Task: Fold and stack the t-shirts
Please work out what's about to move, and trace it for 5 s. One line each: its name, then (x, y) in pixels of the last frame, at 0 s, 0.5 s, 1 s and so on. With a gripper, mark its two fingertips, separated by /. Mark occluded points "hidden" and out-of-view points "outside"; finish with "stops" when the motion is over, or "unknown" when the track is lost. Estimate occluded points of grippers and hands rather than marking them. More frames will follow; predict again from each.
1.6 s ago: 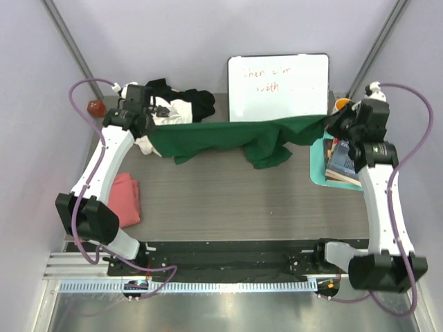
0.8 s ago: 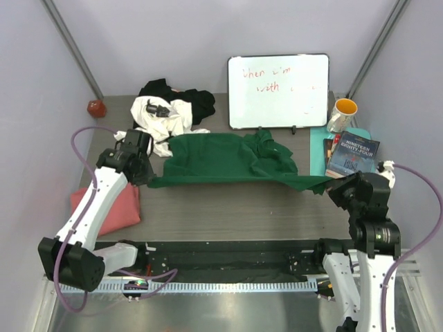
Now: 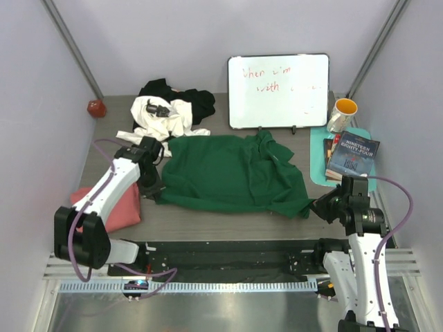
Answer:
green t-shirt: (234, 175) (235, 180) (235, 185) (235, 187) stops
robot's left gripper: (156, 199)/(157, 199) (155, 206)/(161, 203) (154, 188)/(163, 184) (174, 174)/(183, 171) (183, 165)/(192, 163) (190, 173)/(197, 173) (202, 194)/(202, 194) (200, 201)/(200, 201) (197, 200)/(199, 200) (185, 155)/(188, 154) (180, 157)/(184, 157)
robot's right gripper: (309, 205)/(309, 205) (303, 215)/(307, 222) (308, 190)/(314, 200) (302, 148)/(308, 156) (290, 135)/(298, 142) (276, 152)/(282, 156) (282, 152)/(284, 153) (288, 142)/(289, 143) (291, 142)/(295, 144) (292, 145)/(298, 148) (289, 154)/(295, 157)

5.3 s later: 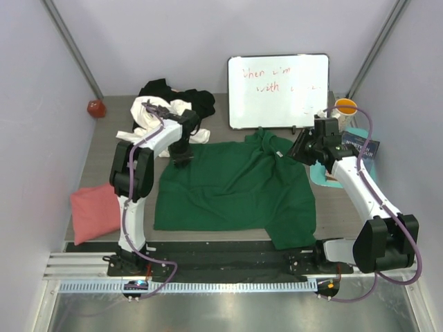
robot's left gripper: (179, 168)/(183, 167) (186, 164)/(186, 164) (174, 174)/(177, 174) (163, 168)/(171, 166) (156, 206)/(167, 202) (162, 217)/(173, 212) (160, 224)/(174, 216) (159, 231)/(173, 223) (160, 237)/(172, 230) (158, 239)/(170, 233) (157, 236)/(169, 230)
robot's right gripper: (287, 154)/(294, 157) (286, 153)/(292, 156) (285, 158)/(291, 161) (288, 160)/(298, 164) (297, 179)/(308, 187) (296, 193)/(306, 203) (297, 198)/(305, 211) (297, 206)/(306, 219) (296, 204)/(305, 216) (295, 201)/(303, 213) (294, 199)/(302, 212)

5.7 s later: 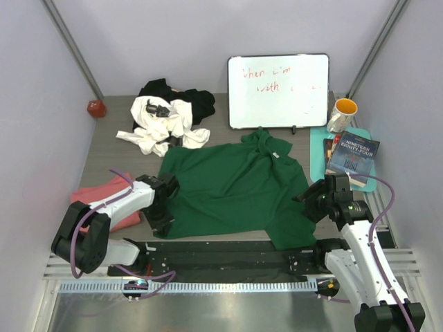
green t-shirt: (236, 191) (236, 191) (236, 191) (236, 191) (236, 191) (236, 191) (236, 191) (236, 190) (237, 186) (236, 178) (235, 173)
robot's left gripper: (163, 235)/(164, 235) (162, 233)/(162, 233) (162, 232)/(162, 232) (162, 232)/(162, 232) (163, 233)/(163, 233) (163, 233)/(163, 233) (163, 233)/(163, 233) (163, 232)/(163, 232) (161, 221)/(162, 221) (156, 204)/(157, 204) (152, 198)/(152, 198)
robot's right gripper: (293, 199)/(301, 211) (306, 201)/(314, 215) (303, 213)/(307, 228) (315, 207)/(318, 224) (316, 208)/(318, 226) (309, 216)/(310, 233) (307, 226)/(307, 227) (310, 221)/(310, 221) (314, 208)/(314, 209) (313, 193)/(313, 193) (322, 177)/(322, 177)

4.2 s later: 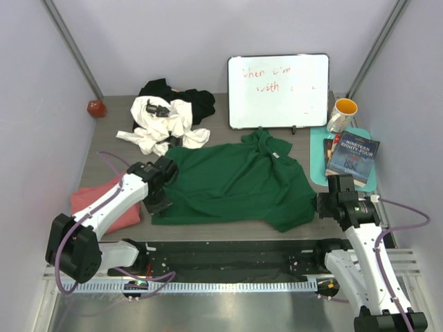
green t-shirt: (237, 183) (235, 174) (236, 172) (237, 170) (229, 160) (228, 131) (229, 112) (227, 104) (231, 105) (236, 118) (239, 140)
robot's left gripper: (160, 215)/(160, 215) (155, 197)/(155, 197) (150, 195)/(151, 195) (149, 180)/(149, 180) (149, 141)/(149, 141) (143, 101)/(143, 101) (136, 85)/(136, 85) (136, 62)/(136, 62) (147, 61)/(147, 61) (158, 93)/(158, 93) (167, 122)/(167, 122)
robot's right gripper: (315, 202)/(315, 202) (318, 180)/(318, 180) (323, 181)/(323, 181) (323, 183)/(323, 183) (317, 140)/(317, 141) (315, 81)/(315, 81) (327, 43)/(327, 43) (322, 34)/(323, 34) (340, 36)/(340, 37) (340, 87)/(341, 88) (327, 117)/(327, 118)

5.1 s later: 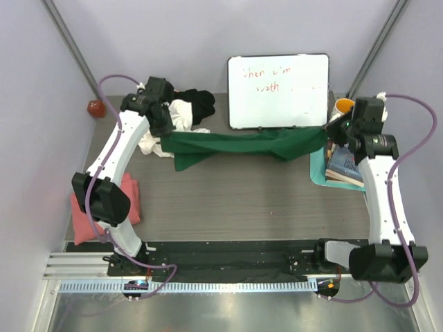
green t-shirt: (239, 144) (248, 162) (244, 174) (240, 182) (240, 185) (239, 186) (239, 184) (237, 176) (235, 173) stops
robot's left gripper: (167, 135)/(167, 135) (160, 158)/(161, 158) (162, 193)/(162, 193) (154, 210)/(154, 210) (161, 220)/(161, 220) (166, 216)/(166, 216) (159, 213)/(159, 213) (160, 171)/(160, 171) (161, 172)/(161, 172) (163, 173)/(163, 173) (164, 171)/(166, 171)
robot's right gripper: (324, 128)/(324, 128) (311, 177)/(311, 178) (305, 196)/(305, 196) (303, 204)/(303, 205) (309, 207)/(309, 207) (304, 212)/(304, 212) (315, 206)/(315, 207) (312, 191)/(312, 191) (308, 173)/(309, 173) (309, 169)/(309, 169) (309, 166)/(312, 171)

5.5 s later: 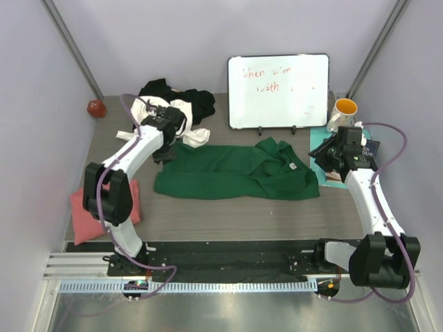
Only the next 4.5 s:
green t-shirt: (235, 172) (235, 172) (235, 172) (236, 174) (237, 175) (236, 175) (235, 175) (235, 175) (231, 181) (226, 187)
robot's left gripper: (160, 163)/(163, 163) (178, 188)/(180, 188) (181, 192)/(181, 192) (178, 193)/(178, 193) (175, 194)/(175, 194) (177, 191)/(178, 191) (178, 186)/(178, 186) (183, 195)/(183, 195) (180, 205)/(181, 205) (172, 221)/(172, 221)
robot's right gripper: (310, 154)/(316, 161) (301, 172)/(307, 178) (294, 185)/(300, 189) (299, 195)/(301, 196) (298, 189)/(305, 192) (300, 156)/(309, 161) (297, 182)/(306, 186) (297, 192)/(303, 194) (299, 203)/(299, 203) (294, 208)/(294, 208)

